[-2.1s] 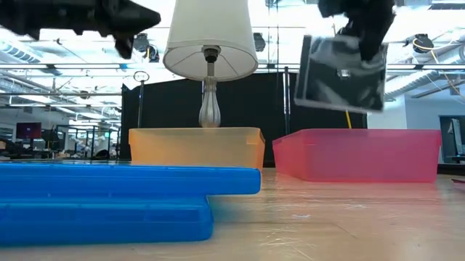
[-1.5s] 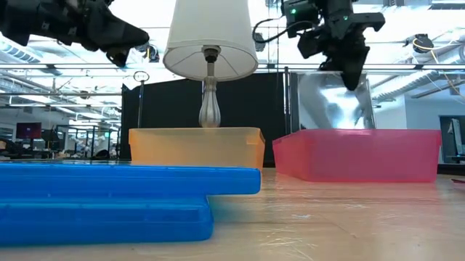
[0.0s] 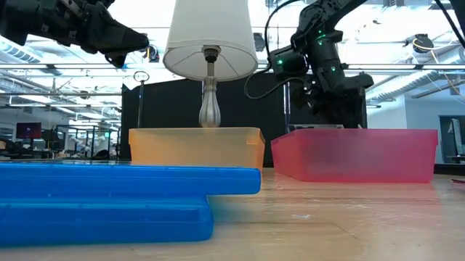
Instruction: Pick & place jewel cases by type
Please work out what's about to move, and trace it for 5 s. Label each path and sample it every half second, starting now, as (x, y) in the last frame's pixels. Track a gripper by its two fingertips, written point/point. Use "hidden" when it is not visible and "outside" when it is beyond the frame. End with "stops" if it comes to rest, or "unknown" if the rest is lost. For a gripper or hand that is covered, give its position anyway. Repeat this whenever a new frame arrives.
black CD jewel case: (337, 152) (345, 164) hidden hidden hidden hidden hidden hidden hidden hidden hidden
left gripper: (148, 41)/(146, 44) (148, 41)/(146, 44) (147, 45)/(145, 47) (147, 46)/(145, 48) (135, 66)/(134, 66) (123, 87)/(124, 85) (108, 99)/(111, 94) (73, 75)/(77, 70) (26, 59)/(30, 55) (17, 65)/(22, 60) (8, 70)/(14, 66)
right gripper: (353, 141)/(349, 136) (355, 150)/(348, 146) (290, 62)/(294, 58) (232, 34)/(236, 37) (225, 50)/(229, 53) (217, 67)/(221, 70) (209, 81)/(213, 84) (212, 70)/(215, 75) (254, 18)/(259, 27) (262, 55)/(271, 77) (271, 92)/(282, 126)

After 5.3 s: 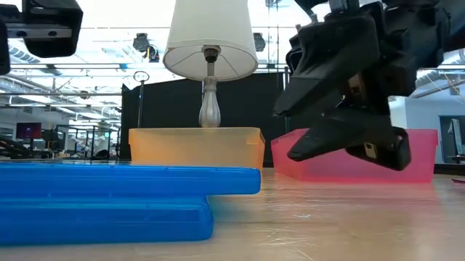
blue Blu-ray case: (125, 179) (125, 179) (126, 179) (131, 179) (134, 178) (134, 178) (132, 168) (127, 144) (126, 138) (131, 161) (137, 180)
blue Blu-ray case: (102, 213) (102, 213) (104, 213) (111, 211) (116, 210) (116, 210) (114, 210) (109, 210) (106, 211) stops
left gripper: (3, 73)/(9, 69) (3, 74)/(9, 70) (1, 110)/(7, 108) (0, 157)/(4, 156) (12, 153)/(18, 149) (30, 156)/(45, 149) (33, 162)/(49, 155) (42, 175)/(58, 169) (46, 167)/(60, 161) (41, 128)/(53, 122) (50, 110)/(60, 106)
right gripper: (275, 114)/(289, 156) (267, 132)/(285, 166) (250, 142)/(270, 173) (245, 138)/(264, 168) (244, 137)/(261, 166) (244, 136)/(260, 165) (243, 142)/(258, 172) (237, 152)/(254, 188) (234, 159)/(252, 197) (236, 163)/(256, 198) (238, 165)/(260, 199)

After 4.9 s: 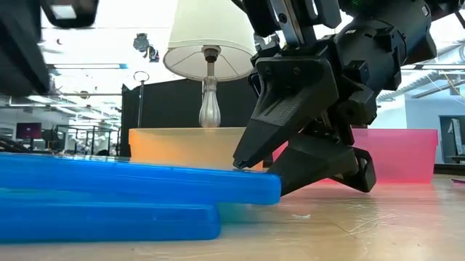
blue Blu-ray case: (135, 179) (145, 186) (132, 182) (134, 183) (129, 165) (125, 142) (176, 55) (209, 52) (214, 91) (205, 123) (201, 131)
blue Blu-ray case: (105, 212) (106, 213) (100, 215) (100, 215) (107, 215) (116, 214) stops
left gripper: (38, 96)/(48, 91) (97, 168)/(107, 165) (94, 170)/(102, 164) (110, 167)/(116, 162) (101, 146)/(110, 140) (86, 120)/(97, 113) outside outside outside outside outside
right gripper: (237, 165)/(259, 198) (243, 165)/(264, 203) (236, 137)/(256, 188) (230, 159)/(246, 195) (218, 142)/(233, 166) (206, 119)/(222, 130) (229, 42)/(238, 53) (243, 39)/(250, 47) (240, 75)/(248, 80) (230, 107)/(238, 113) (230, 113)/(239, 118)

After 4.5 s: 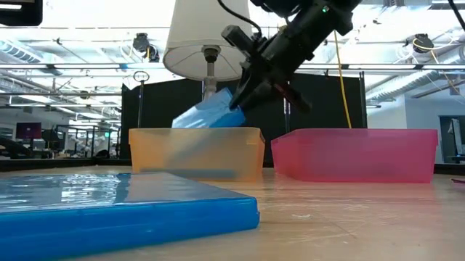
blue Blu-ray case: (205, 123) (201, 131) (187, 142) (184, 161) (183, 165) stops
left gripper: outside outside outside outside outside (27, 54)/(42, 51) (79, 67)/(86, 62) (111, 87)/(119, 81) (128, 106)/(138, 100) (136, 125)/(147, 119) (143, 143)/(154, 136)
right gripper: (230, 107)/(238, 113) (230, 113)/(239, 118) (220, 114)/(229, 126) (223, 106)/(236, 124) (271, 8)/(281, 10) outside (231, 6)/(235, 6) (240, 34)/(244, 36) (254, 40)/(258, 43) (272, 30)/(275, 34) (285, 21)/(288, 26)

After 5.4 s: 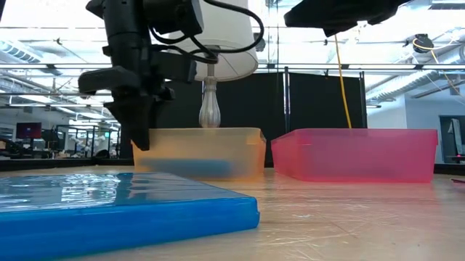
orange translucent plastic bin: (198, 154) (195, 154) (190, 154) (185, 154) stops
left gripper: (145, 150)/(150, 146) (153, 148)/(155, 145) (144, 149)/(146, 146) (139, 139)/(146, 136) (105, 98)/(120, 99) (58, 44)/(80, 53) outside (68, 78)/(76, 74) (100, 63)/(107, 59) (132, 49)/(138, 43) (147, 58)/(153, 53)
right gripper: (284, 20)/(287, 25) (284, 20)/(287, 25) (285, 19)/(288, 24) (284, 18)/(287, 23) (292, 10)/(295, 13) (304, 0)/(308, 0) outside (270, 22)/(273, 26) (278, 32)/(281, 37) (286, 42)/(289, 47) (288, 52)/(291, 57)

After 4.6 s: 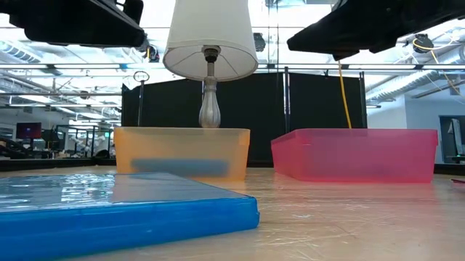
left gripper: (138, 46)/(145, 40) (150, 62)/(155, 57) (117, 37)/(125, 32) (62, 27)/(70, 22) outside outside outside outside outside outside outside
right gripper: (288, 44)/(291, 49) (288, 54)/(291, 59) (307, 13)/(311, 20) outside outside outside outside outside outside outside outside

